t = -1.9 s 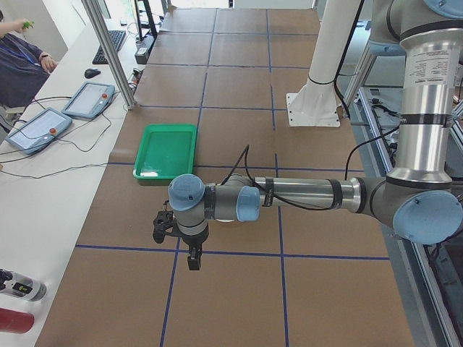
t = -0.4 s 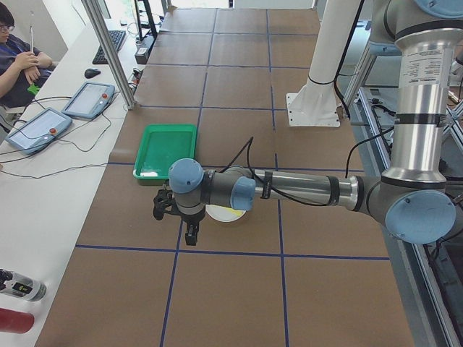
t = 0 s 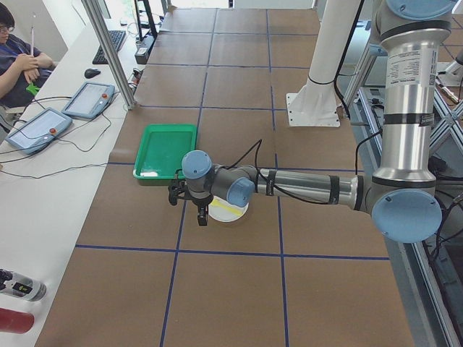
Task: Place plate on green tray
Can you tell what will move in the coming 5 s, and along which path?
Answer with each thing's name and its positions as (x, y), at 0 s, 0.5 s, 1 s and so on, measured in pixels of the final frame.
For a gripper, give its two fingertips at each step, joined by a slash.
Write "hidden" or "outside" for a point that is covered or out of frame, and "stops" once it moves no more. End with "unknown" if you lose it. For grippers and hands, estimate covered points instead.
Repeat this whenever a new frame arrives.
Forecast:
white plate with yellow utensil: (227, 205) (227, 204) (227, 203) (229, 200) (231, 196) (233, 192) (219, 177) (201, 160) (184, 150) (169, 148) (166, 148)
robot's left gripper: (207, 224)/(208, 203) (212, 233)/(213, 212) (217, 231)/(219, 211) (218, 229)/(220, 213) (219, 222)/(219, 220) (226, 214)/(226, 214) (230, 202)/(230, 202) (209, 183)/(209, 182) (180, 167)/(180, 167) (171, 164)/(171, 164) (170, 161)/(170, 161)

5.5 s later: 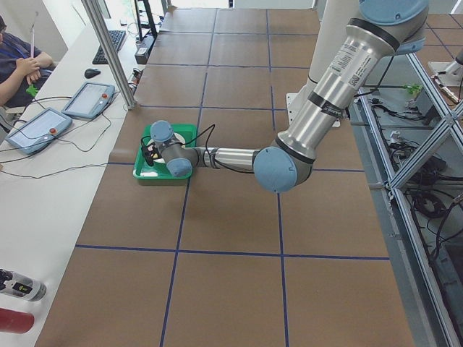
robot's left gripper: (172, 162)/(172, 161) (175, 166)/(171, 156) (174, 166)/(169, 149) (167, 160)/(167, 141) (159, 174)/(168, 155) (161, 221)/(176, 201) (195, 264)/(205, 239) (207, 260)/(213, 234) (207, 252)/(213, 226) stops

